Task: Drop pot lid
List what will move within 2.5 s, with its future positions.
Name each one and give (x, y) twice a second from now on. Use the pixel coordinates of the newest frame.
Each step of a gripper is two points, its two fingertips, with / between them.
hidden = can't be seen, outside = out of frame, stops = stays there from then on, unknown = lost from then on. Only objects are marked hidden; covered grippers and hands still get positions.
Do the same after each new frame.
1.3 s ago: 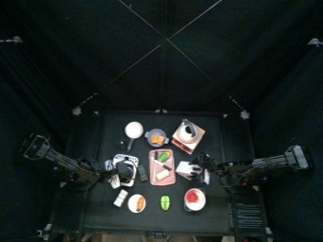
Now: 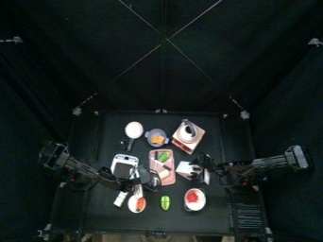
dark glass pot lid: (152, 179) (162, 178) (169, 176) (173, 174) (176, 171) (177, 170)
left gripper: (151, 181)/(151, 177) (161, 181)/(161, 176) (167, 178)/(166, 174) (171, 176)/(170, 172) (174, 174)/(172, 170) (175, 173)/(173, 169)

